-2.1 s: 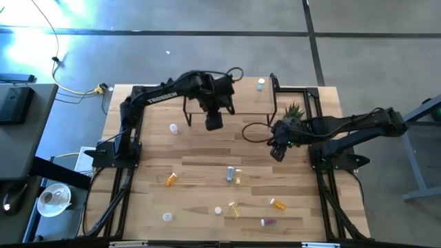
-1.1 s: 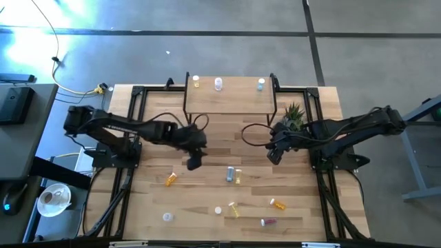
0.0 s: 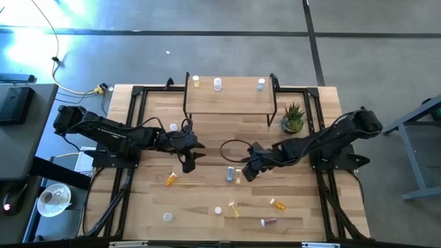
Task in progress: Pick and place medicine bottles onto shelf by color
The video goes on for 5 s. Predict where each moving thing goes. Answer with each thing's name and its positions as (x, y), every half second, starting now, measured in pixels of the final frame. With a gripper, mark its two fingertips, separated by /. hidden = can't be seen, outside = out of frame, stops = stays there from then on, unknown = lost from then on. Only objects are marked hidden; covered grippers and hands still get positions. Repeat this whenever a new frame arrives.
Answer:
yellow pill bottle with white cap: (238, 176) hidden hidden hidden hidden hidden hidden (238, 158) (238, 130) (229, 117) (225, 108)
robot's left gripper: (205, 148)/(206, 155) (205, 148)/(205, 155) (204, 148)/(205, 155) (204, 149)/(204, 155) (204, 149)/(204, 155) (203, 149)/(203, 156) (202, 149)/(203, 156) (202, 149)/(203, 156) (209, 147)/(209, 154) (209, 142)/(209, 149) (196, 123)/(198, 130)
robot's right gripper: (244, 172)/(248, 168) (236, 180)/(241, 176) (236, 173)/(241, 170) (237, 174)/(243, 171) (237, 174)/(243, 171) (239, 174)/(244, 171) (240, 173)/(243, 171) (235, 157)/(237, 155) (233, 129)/(236, 126) (226, 117)/(228, 113) (222, 110)/(223, 106)

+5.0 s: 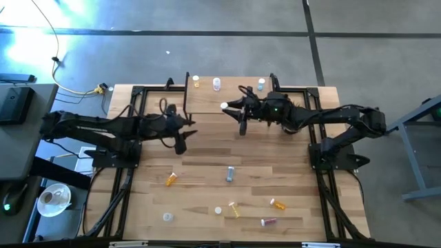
yellow pill bottle with white cap: (225, 108) (215, 114) (209, 124) (207, 126) (207, 125) (207, 123) (207, 122) (207, 121) stops
robot's left gripper: (196, 123)/(198, 130) (196, 120)/(197, 127) (201, 126)/(202, 133) (207, 126)/(207, 133) (208, 125)/(208, 130) (208, 122)/(208, 127) (208, 123)/(208, 126) (207, 120)/(208, 124) stops
robot's right gripper: (222, 110)/(223, 106) (213, 117)/(213, 112) (207, 129)/(206, 125) (205, 128)/(205, 123) (205, 127)/(205, 122) (205, 127)/(205, 122) (205, 127)/(205, 122) (207, 126)/(207, 119) (209, 127)/(209, 120) (208, 126)/(208, 118) (203, 127)/(203, 119)

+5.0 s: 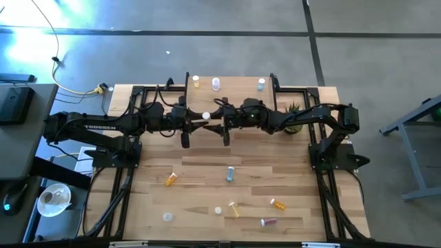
yellow pill bottle with white cap: (206, 118) (206, 118) (205, 119) (207, 121) (209, 127) (209, 134) stops
robot's left gripper: (208, 118)/(209, 121) (208, 117)/(208, 121) (207, 118)/(208, 122) (205, 118)/(207, 127) (200, 119)/(201, 128) (204, 126)/(204, 135) (206, 129)/(206, 137) (207, 126)/(207, 134) stops
robot's right gripper: (203, 127)/(203, 119) (203, 125)/(204, 120) (204, 126)/(204, 121) (206, 127)/(206, 123) (210, 134)/(210, 130) (207, 141)/(208, 137) stops

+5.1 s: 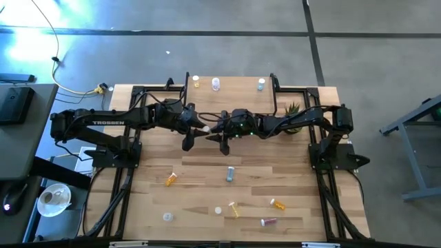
yellow pill bottle with white cap: (209, 131) (208, 129) (208, 127) (205, 119) hidden (195, 93) stops
robot's left gripper: (209, 128)/(209, 133) (209, 128)/(209, 133) (207, 125)/(208, 130) (203, 110)/(204, 115) (191, 88)/(194, 91) (194, 92)/(197, 95) (195, 92)/(197, 95) (194, 90)/(198, 96) (193, 87)/(197, 93) (192, 87)/(195, 93) (201, 110)/(202, 117)
robot's right gripper: (206, 137)/(207, 133) (206, 136)/(206, 132) (207, 133)/(209, 124) (214, 123)/(216, 114) (219, 114)/(222, 105) (220, 115)/(223, 107) (220, 115)/(223, 107) (220, 115)/(223, 107) (221, 116)/(223, 108) (228, 132)/(230, 124) (238, 150)/(240, 142)

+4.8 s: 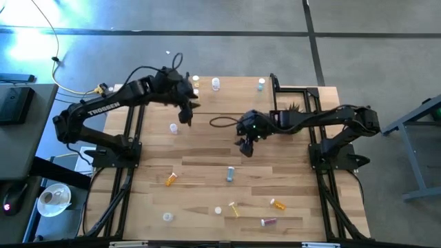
amber pill bottle with white cap: (278, 204) (278, 204) (278, 204) (278, 204) hidden hidden hidden hidden hidden (253, 188) (242, 166)
robot's left gripper: (198, 99)/(200, 105) (206, 127)/(207, 134) (212, 135)/(212, 143) (213, 134)/(213, 141) (213, 131)/(213, 138) (214, 130)/(214, 138) (214, 131)/(214, 138) (214, 131)/(214, 138) (214, 132)/(214, 139) (208, 135)/(208, 142) (206, 129)/(205, 137)
robot's right gripper: (235, 144)/(237, 136) (249, 160)/(252, 152) (263, 182)/(266, 173) (271, 199)/(273, 190) (272, 203)/(275, 194) (271, 205)/(273, 197) (271, 204)/(274, 195) (272, 203)/(275, 197) (272, 203)/(274, 199) (250, 191)/(252, 186) (234, 164)/(237, 160)

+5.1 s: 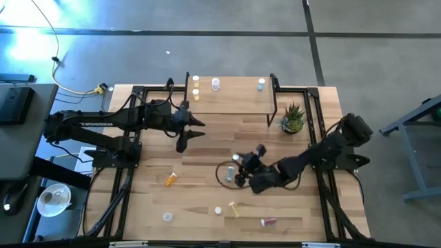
amber pill bottle with white cap: (239, 161) (233, 144) (228, 127) (226, 118) (226, 117) (226, 115) (225, 113) stops
robot's left gripper: (205, 126)/(205, 134) (204, 117)/(205, 126) (209, 116)/(211, 128) (221, 114)/(222, 126) (226, 110)/(227, 122) (226, 113)/(227, 119) (226, 114)/(227, 118) stops
robot's right gripper: (232, 158)/(235, 154) (228, 133)/(231, 129) (222, 123)/(225, 118) (221, 118)/(223, 112) (221, 116)/(223, 110) (221, 115)/(223, 110) (221, 116)/(225, 110) (227, 113)/(232, 102) (227, 109)/(230, 98) (221, 113)/(224, 103) (220, 116)/(223, 107)

